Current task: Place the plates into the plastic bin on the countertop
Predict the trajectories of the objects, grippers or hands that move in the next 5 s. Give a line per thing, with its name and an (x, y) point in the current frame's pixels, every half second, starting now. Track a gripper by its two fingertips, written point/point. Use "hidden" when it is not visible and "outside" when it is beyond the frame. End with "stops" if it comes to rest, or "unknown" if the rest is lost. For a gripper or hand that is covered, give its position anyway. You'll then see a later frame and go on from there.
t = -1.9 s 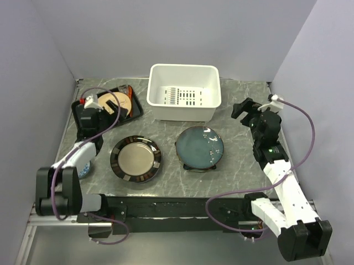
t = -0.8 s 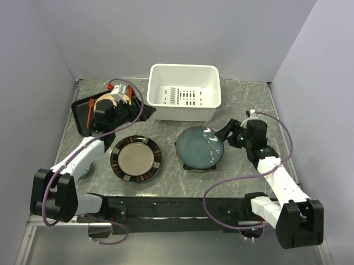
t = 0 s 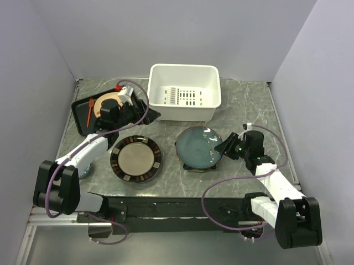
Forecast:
robot's left gripper: (148, 113)/(160, 114) (150, 115)/(161, 115) (153, 116)/(164, 117) (157, 120)/(168, 122) (162, 122)/(171, 125) (166, 126)/(175, 130) (174, 130)/(181, 133) (184, 135)/(186, 136) (185, 136)/(186, 136) (185, 138)/(185, 138) (183, 135)/(183, 135)
robot's right gripper: (215, 147)/(220, 150) (216, 146)/(216, 146) (218, 146)/(218, 146) (219, 145)/(219, 145) (219, 145)/(219, 145) (219, 142)/(219, 142) (217, 139)/(217, 139) (217, 139)/(217, 139) (217, 139)/(217, 140) (214, 137)/(221, 140) (215, 136)/(225, 140)

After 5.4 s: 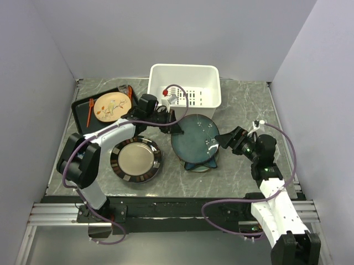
teal floral plate: (195, 139) (197, 129) (199, 120) (199, 109) (197, 97) (193, 84) (186, 76) (183, 77) (186, 84) (187, 90) (186, 94)
robot's left gripper: (183, 132)/(184, 132) (184, 123)/(185, 123) (186, 116)/(186, 116) (187, 106)/(187, 106) (185, 92)/(186, 92) (180, 83)/(181, 83) (171, 76)/(171, 76) (170, 78)/(170, 78) (174, 84)/(175, 84) (175, 90)/(175, 90) (175, 94)/(176, 94)

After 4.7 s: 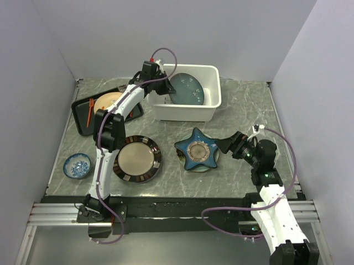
robot's left gripper: (175, 92)/(175, 91) (174, 94)/(178, 93) (172, 95)/(179, 92) (168, 95)/(177, 93) (167, 86)/(178, 85) (166, 79)/(178, 79) (165, 86)/(177, 86) (159, 103)/(171, 103) (153, 117)/(164, 116) (140, 126)/(151, 122) (135, 125)/(147, 121)
robot's right gripper: (216, 141)/(227, 145) (216, 141)/(226, 145) (215, 143)/(226, 148) (215, 145)/(225, 149) (214, 145)/(225, 150) (215, 145)/(226, 150) (216, 147)/(226, 152) (216, 145)/(226, 149) (200, 139)/(210, 140) (167, 145)/(176, 143) (153, 148)/(160, 146)

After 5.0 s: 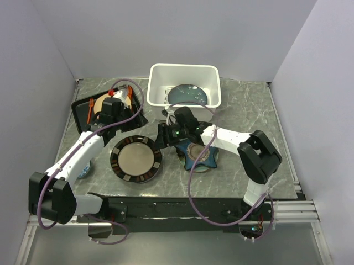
beige plate with dark striped rim: (136, 158) (136, 158) (135, 159) (134, 160) (139, 158) (143, 157) stops
robot's left gripper: (135, 125)/(147, 121) (136, 125)/(148, 121) (137, 126)/(149, 122) (137, 126)/(149, 122) (138, 128)/(150, 125) (141, 138)/(152, 135) (143, 148)/(147, 147) (146, 152)/(146, 152) (146, 152)/(146, 152) (146, 152)/(147, 152) (138, 143)/(149, 140)
robot's right gripper: (153, 148)/(159, 146) (153, 150)/(160, 148) (153, 153)/(159, 152) (155, 151)/(155, 151) (160, 149)/(160, 149) (165, 148)/(165, 148) (166, 148)/(166, 148) (165, 149)/(166, 149) (162, 150)/(165, 150) stops

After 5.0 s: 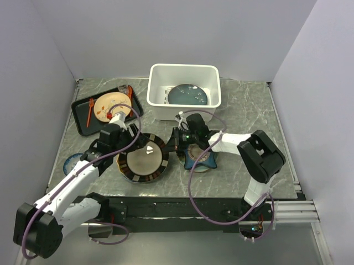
beige plate with dark striped rim: (144, 157) (150, 154) (161, 140) (174, 133) (179, 130) (181, 129) (181, 129) (182, 129) (183, 123) (186, 108) (187, 94)
robot's left gripper: (137, 143)/(149, 139) (133, 135)/(148, 130) (130, 132)/(145, 128) (139, 129)/(152, 126) (153, 131)/(161, 131) (161, 133)/(163, 133) (164, 133)/(164, 133) (164, 134)/(164, 134) (166, 124)/(166, 124) (167, 114)/(168, 114) (172, 93)/(172, 93)
robot's right gripper: (164, 150)/(164, 150) (168, 146)/(168, 146) (181, 134)/(181, 134) (196, 131)/(196, 131) (203, 127)/(203, 127) (203, 128)/(203, 128) (201, 128)/(204, 129) (202, 124)/(211, 127) (207, 127)/(218, 130) (209, 130)/(220, 133) (209, 136)/(221, 139)

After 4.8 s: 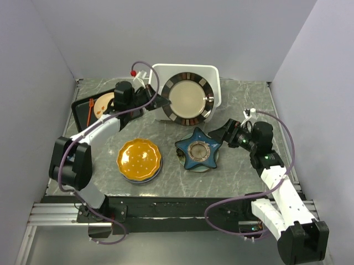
beige plate with dark striped rim: (188, 99) (185, 88) (183, 78) (182, 78) (182, 83) (186, 86) (187, 88) (185, 91) (184, 95) stops
robot's left gripper: (170, 102)/(170, 101) (171, 86)/(172, 86) (167, 78)/(167, 78) (165, 79)/(165, 78) (168, 85)/(169, 85) (173, 87)/(173, 87) (173, 89)/(173, 89) (171, 93)/(172, 93) (168, 95)/(174, 93) (165, 96)/(174, 93) (161, 94)/(172, 92)
robot's right gripper: (209, 133)/(221, 136) (209, 138)/(221, 142) (208, 141)/(219, 145) (204, 143)/(214, 147) (204, 147)/(214, 150) (207, 150)/(217, 153) (207, 150)/(217, 154) (205, 151)/(215, 156) stops

